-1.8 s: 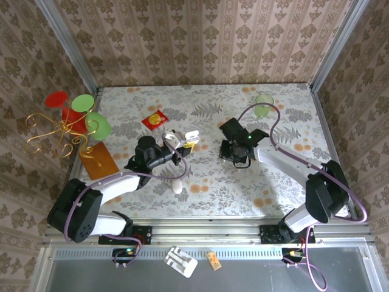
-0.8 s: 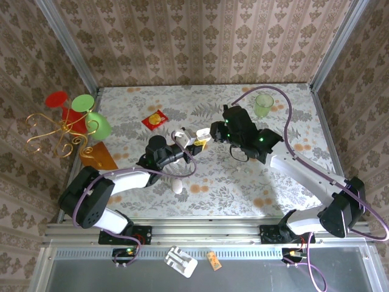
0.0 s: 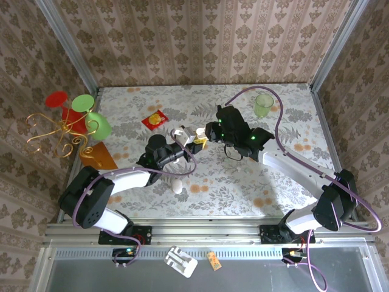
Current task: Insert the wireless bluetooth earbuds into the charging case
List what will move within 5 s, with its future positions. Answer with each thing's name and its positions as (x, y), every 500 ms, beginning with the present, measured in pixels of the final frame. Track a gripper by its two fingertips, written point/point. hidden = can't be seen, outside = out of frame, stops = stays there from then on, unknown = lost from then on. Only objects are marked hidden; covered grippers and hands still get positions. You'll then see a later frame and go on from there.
white charging case: (204, 133) (204, 131) (205, 129) (206, 128) (206, 128) (206, 128) (205, 128) (205, 129) (205, 130) (203, 129) (191, 121)
white earbud: hidden (201, 130) (201, 128) (201, 127) (201, 127) (201, 127) (201, 127) (201, 128) (201, 129) (199, 128) (187, 121)
robot's left gripper: (203, 136)/(205, 139) (204, 133)/(206, 136) (204, 131)/(206, 134) (205, 131)/(207, 134) (205, 131)/(207, 134) (205, 131)/(207, 134) (204, 131)/(206, 134) (205, 133)/(207, 135) (205, 133)/(207, 136) (204, 134)/(206, 136) (190, 123)/(192, 126)
robot's right gripper: (208, 128)/(212, 128) (209, 129)/(214, 129) (211, 125)/(224, 127) (221, 126)/(230, 128) (215, 132)/(223, 133) (217, 131)/(225, 133) (214, 130)/(222, 132) (207, 134)/(217, 134) (211, 129)/(223, 130) (209, 132)/(220, 134) (214, 135)/(230, 137)

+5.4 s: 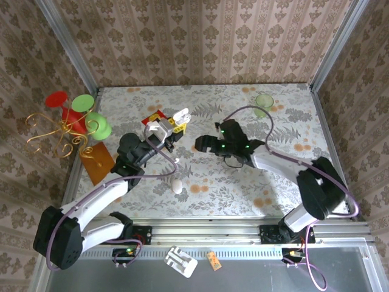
white charging case: (182, 117) (181, 118) (182, 119) (182, 119) (183, 120) (185, 121) stops
white earbud: (179, 120) (178, 121) (178, 122) (179, 123) (180, 123) (182, 124) stops
white earbud: (176, 161) (176, 161) (177, 161) (185, 163) (204, 170) (219, 176) (222, 179) (221, 178) stops
robot's right gripper: (197, 144)/(212, 148) (175, 154)/(186, 156) (175, 157)/(181, 158) (177, 158)/(181, 158) (195, 162)/(199, 163) (218, 174)/(225, 174) (221, 172)/(231, 175) (217, 175)/(225, 176) (216, 172)/(223, 173) (218, 175)/(224, 176) (220, 175)/(224, 175)

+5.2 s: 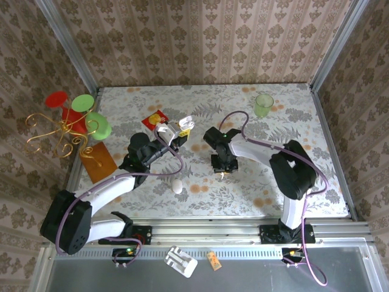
white charging case: (187, 123) (189, 125) (197, 133) hidden hidden hidden (202, 128) (202, 128) (203, 131) (204, 134) (199, 129)
white earbud: (184, 127) (185, 128) (194, 135) hidden hidden hidden hidden (198, 130) (199, 132) (201, 136) hidden
white earbud: (222, 175) hidden hidden hidden hidden hidden hidden hidden (206, 136) (207, 136) hidden
robot's left gripper: (186, 126)/(188, 129) (187, 128)/(190, 130) (196, 136)/(198, 139) (201, 137)/(203, 139) (202, 134)/(203, 136) (201, 132)/(203, 135) (202, 132)/(203, 134) (202, 132)/(203, 135) (203, 134)/(205, 137) (203, 135)/(205, 139) (197, 128)/(199, 131)
robot's right gripper: (220, 172)/(224, 172) (219, 147)/(223, 147) (211, 129)/(214, 127) (197, 125)/(201, 123) (194, 128)/(198, 126) (191, 130)/(198, 127) (195, 128)/(207, 123) (200, 127)/(213, 123) (204, 125)/(218, 122) (202, 124)/(219, 124) (207, 129)/(223, 131)

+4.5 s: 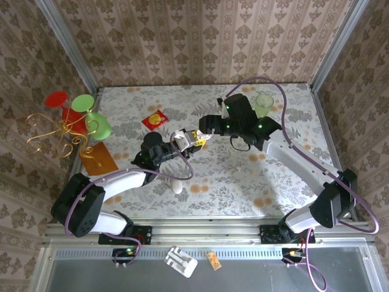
white charging case: (204, 134) (199, 129) (193, 125) (189, 129) hidden (191, 134) stops
robot's left gripper: (203, 135)/(205, 139) (197, 128)/(199, 131) (194, 123)/(196, 126) (188, 130)/(191, 130) (186, 134)/(191, 134) (176, 128)/(191, 129) (155, 139)/(177, 139) (143, 152)/(163, 143) (141, 156)/(156, 144) (146, 154)/(156, 145) (150, 151)/(156, 147)
robot's right gripper: (202, 124)/(219, 124) (207, 129)/(223, 131) (211, 130)/(225, 132) (212, 137)/(228, 139) (216, 139)/(234, 141) (214, 137)/(232, 138) (203, 146)/(220, 143) (200, 147)/(217, 144) stops

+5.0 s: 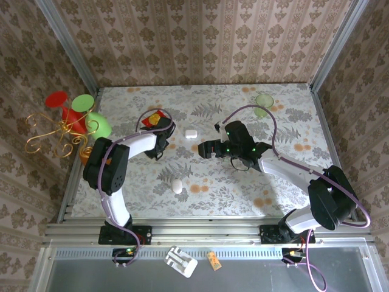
mint green charging case: hidden hidden hidden (209, 140) (213, 144) (213, 142) (213, 130) (213, 120) stops
robot's left gripper: (150, 151)/(156, 147) (162, 145)/(169, 143) (186, 133)/(193, 136) (206, 139)/(209, 145) (211, 144)/(213, 151) (211, 136)/(215, 148) (207, 124)/(216, 144) (208, 116)/(216, 132) (209, 115)/(215, 127) (211, 114)/(217, 125) (212, 114)/(218, 126)
robot's right gripper: (200, 148)/(218, 145) (210, 141)/(227, 141) (220, 134)/(234, 141) (216, 138)/(224, 144) (213, 139)/(217, 143) (214, 136)/(216, 139) (218, 125)/(219, 128) (218, 114)/(217, 117) stops

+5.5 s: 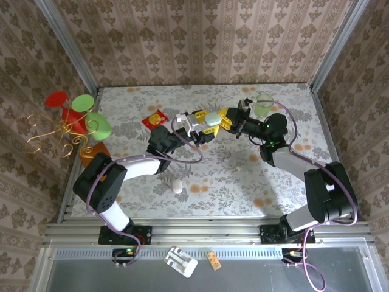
mint green charging case: (213, 119) (213, 119) (213, 118) (207, 124) (206, 127) (206, 129) (208, 131) stops
robot's left gripper: (212, 115)/(218, 126) (213, 115)/(218, 125) (214, 117)/(218, 124) (205, 122)/(208, 129) (207, 128)/(209, 135) (209, 130)/(211, 137) (210, 131)/(211, 138) (211, 133)/(212, 139) stops
robot's right gripper: (218, 113)/(217, 116) (218, 114)/(217, 117) (219, 112)/(217, 119) (223, 115)/(228, 123) (211, 130)/(223, 126) (208, 133)/(220, 129) (210, 129)/(223, 124) (210, 132)/(221, 125) (210, 135)/(222, 128) (211, 130)/(224, 123) (212, 122)/(226, 117)

